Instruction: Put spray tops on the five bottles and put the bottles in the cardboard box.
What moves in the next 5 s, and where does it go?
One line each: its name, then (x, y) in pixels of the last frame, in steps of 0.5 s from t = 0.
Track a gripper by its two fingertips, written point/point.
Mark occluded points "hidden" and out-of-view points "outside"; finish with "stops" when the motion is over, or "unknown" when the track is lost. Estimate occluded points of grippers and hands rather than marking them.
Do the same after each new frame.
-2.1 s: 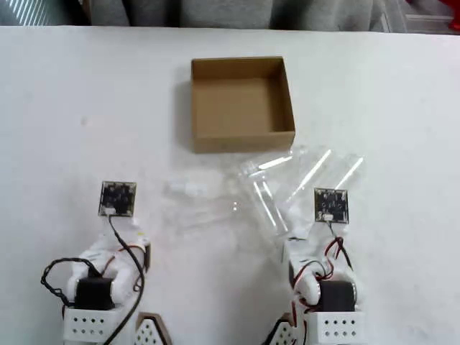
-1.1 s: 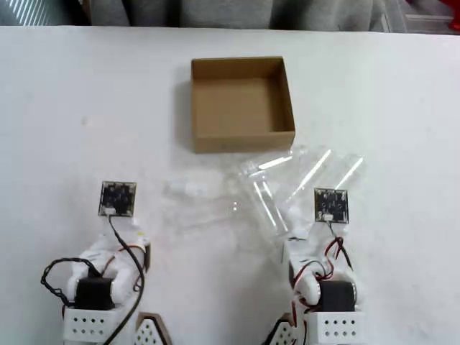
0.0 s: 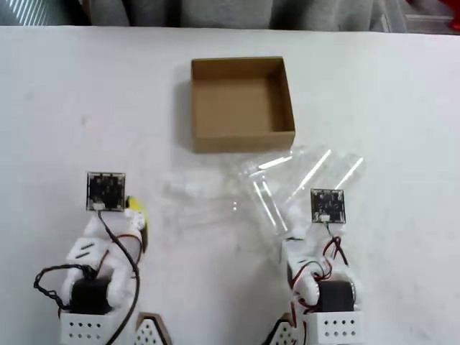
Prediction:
clear plastic bottle: (209, 213) (209, 213) (209, 213) (209, 213) (209, 213) (209, 213) (203, 214) (182, 214) (160, 214) (146, 214) (143, 215)
white spray top: (189, 189) (189, 189) hidden hidden hidden hidden hidden hidden hidden (176, 179) (175, 178)
left gripper: (121, 197)/(130, 196) (151, 180)/(157, 182) (185, 186)/(195, 193) (201, 205)/(218, 232) (209, 199)/(230, 232) (218, 201)/(231, 234) (215, 200)/(227, 229) (188, 195)/(207, 217) (161, 191)/(186, 205) (142, 189)/(174, 198) (137, 190)/(176, 200)
right gripper: (290, 239)/(298, 239) (300, 224)/(308, 222) (341, 215)/(349, 214) (342, 216)/(350, 216) (340, 219)/(349, 217) stops

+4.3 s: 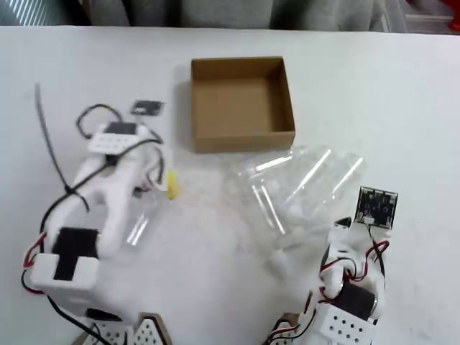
clear plastic bottle: (147, 213) (144, 215) (141, 216) (141, 216) (141, 216) (141, 216) (128, 213) (113, 209) (97, 205) (93, 203) (93, 201)
left gripper: (144, 188)/(174, 198) (139, 190)/(175, 200) (133, 191)/(177, 202) (134, 193)/(178, 207) (136, 193)/(174, 204) (137, 195)/(175, 209) (121, 194)/(158, 203) (101, 192)/(136, 194) (82, 190)/(113, 186) (77, 188)/(108, 182) (76, 186)/(107, 179)
right gripper: (339, 221)/(348, 218) (339, 221)/(348, 218) (339, 221)/(348, 218) (339, 221)/(348, 218) (339, 221)/(348, 218) (339, 222)/(347, 219) (325, 217)/(334, 213) (309, 210)/(317, 206) (292, 203)/(300, 198) (242, 188)/(249, 182) (189, 179)/(198, 167)

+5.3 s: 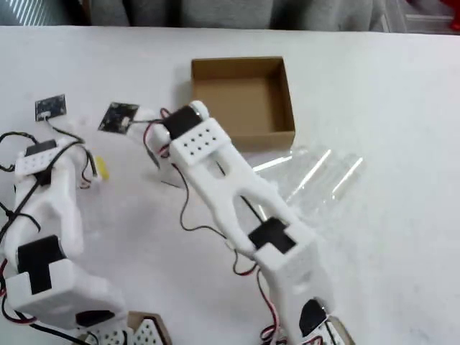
clear plastic bottle: (93, 199) (93, 198) (93, 198) (93, 198) (93, 198) (93, 198) (93, 198) (93, 197) (94, 197) (94, 197) (78, 167)
white spray top: (168, 177) (168, 177) (168, 177) (168, 177) (168, 177) hidden hidden hidden (206, 138) (161, 109) (159, 121)
left gripper: (75, 184)/(106, 178) (75, 183)/(106, 176) (75, 183)/(106, 176) (75, 183)/(106, 177) (75, 183)/(106, 177) (75, 183)/(106, 177) (75, 183)/(106, 177) (76, 182)/(107, 177) (78, 182)/(109, 177) (78, 182)/(109, 177) (58, 150)/(92, 144)
right gripper: (164, 180)/(175, 161) (160, 182)/(174, 161) (160, 184)/(174, 162) (161, 184)/(172, 166) (163, 183)/(172, 167) (172, 176)/(182, 161) (187, 169)/(200, 156) (195, 164)/(210, 152) (196, 149)/(215, 138) (148, 113)/(171, 103) (146, 123)/(167, 112)

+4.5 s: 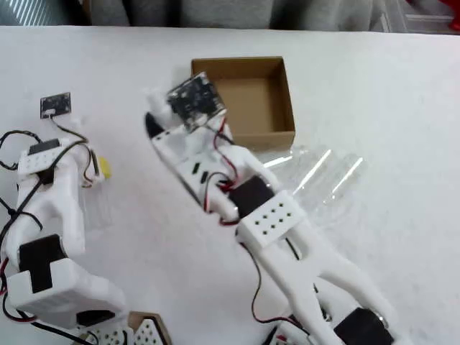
clear plastic bottle: (94, 197) (78, 167) (61, 138) (45, 108) (40, 124) (94, 148) (153, 169) (172, 180) stops
white spray top: (161, 109) (159, 121) (158, 133) (156, 144) (161, 139) (202, 111) (245, 94) (245, 92) (213, 86) (197, 85) (193, 89)
left gripper: (78, 182)/(109, 177) (58, 150)/(92, 144) (39, 118)/(76, 111) (19, 86)/(60, 78) (13, 105)/(59, 94) (79, 128)/(120, 126) (145, 147)/(182, 155) (165, 157)/(199, 167) stops
right gripper: (148, 113)/(171, 103) (146, 123)/(167, 112) (143, 132)/(163, 121) (141, 142)/(159, 130) (147, 137)/(164, 125) (187, 108)/(210, 100) (228, 90)/(257, 86) (226, 85)/(259, 83) (194, 78)/(227, 74) (179, 79)/(208, 73) (177, 86)/(204, 80)

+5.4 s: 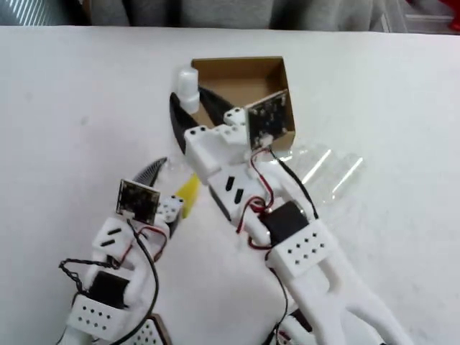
white spray top: (188, 93) (182, 107) (178, 119) (181, 121) (186, 127) (190, 135) (184, 152) (183, 153) (182, 153) (181, 149) (180, 146)
right gripper: (173, 93)/(198, 86) (167, 107)/(191, 101) (163, 120)/(186, 115) (167, 121)/(190, 118) (172, 126)/(195, 124) (176, 134)/(200, 133) (169, 150)/(195, 147) (167, 152)/(194, 147) (167, 156)/(198, 145) (168, 159)/(212, 140) (175, 157)/(218, 137)

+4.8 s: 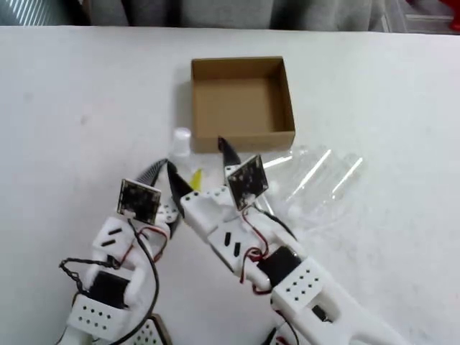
clear plastic bottle: (174, 180) (174, 179) (174, 179) (174, 179) (172, 179) (171, 180) (168, 173) (154, 147) (158, 144) (133, 153) (128, 159)
white spray top: (180, 147) (180, 146) (180, 146) (180, 146) (176, 146) (173, 149) (168, 147) (147, 131) (153, 118) (128, 124) (122, 130)
left gripper: (167, 159)/(201, 168) (167, 159)/(201, 169) (166, 158)/(200, 169) (166, 158)/(200, 169) (164, 158)/(199, 169) (163, 158)/(198, 169) (157, 152)/(194, 160) (135, 129)/(184, 133) (142, 119)/(188, 125) (119, 131)/(159, 132) (115, 140)/(152, 140)
right gripper: (169, 161)/(220, 137) (185, 152)/(215, 138) (200, 143)/(210, 139) (200, 134)/(206, 132) (191, 136)/(197, 134) (198, 133)/(204, 131) (227, 132)/(234, 131) (279, 160)/(285, 157) (307, 150)/(314, 148) (314, 122)/(321, 121) (291, 118)/(298, 117)

